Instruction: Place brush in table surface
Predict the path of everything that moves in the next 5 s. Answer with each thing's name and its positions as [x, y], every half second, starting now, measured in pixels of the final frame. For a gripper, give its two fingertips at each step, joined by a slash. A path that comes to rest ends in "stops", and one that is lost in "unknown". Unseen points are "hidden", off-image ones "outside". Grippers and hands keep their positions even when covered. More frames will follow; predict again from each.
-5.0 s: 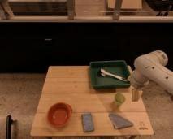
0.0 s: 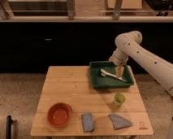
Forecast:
robot's right gripper: [117, 76]/[110, 61] [116, 75]/[108, 60] [116, 75]/[108, 60] [117, 74]/[108, 60] [115, 74]/[105, 61] [113, 75]/[104, 62] [113, 75]/[103, 63] [110, 76]/[101, 64] [110, 78]/[101, 66] [110, 78]/[102, 67] [111, 79]/[102, 67]

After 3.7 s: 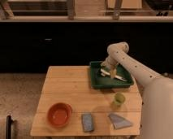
white dish brush: [113, 75] [113, 75] [113, 75] [113, 75] [113, 75] [113, 74] [113, 73] [113, 72] [113, 71] [113, 69] [113, 68]
robot's right gripper: [111, 77]/[101, 65] [111, 78]/[101, 66] [110, 78]/[101, 67] [111, 80]/[103, 68] [112, 80]/[107, 68] [113, 81]/[110, 68] [113, 82]/[111, 70] [113, 84]/[111, 71] [112, 80]/[111, 73] [111, 77]/[111, 76] [112, 73]/[112, 72]

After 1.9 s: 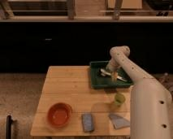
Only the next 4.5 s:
white dish brush: [113, 75] [113, 74] [113, 73] [113, 72] [113, 71] [113, 70] [113, 69] [113, 67] [112, 66] [112, 65]
robot's right gripper: [112, 80]/[107, 68] [113, 81]/[109, 68] [113, 82]/[110, 69] [113, 83]/[111, 71] [112, 82]/[111, 73] [111, 78]/[111, 76] [112, 73]/[112, 72] [112, 69]/[112, 69] [110, 67]/[110, 66] [110, 66]/[110, 65]

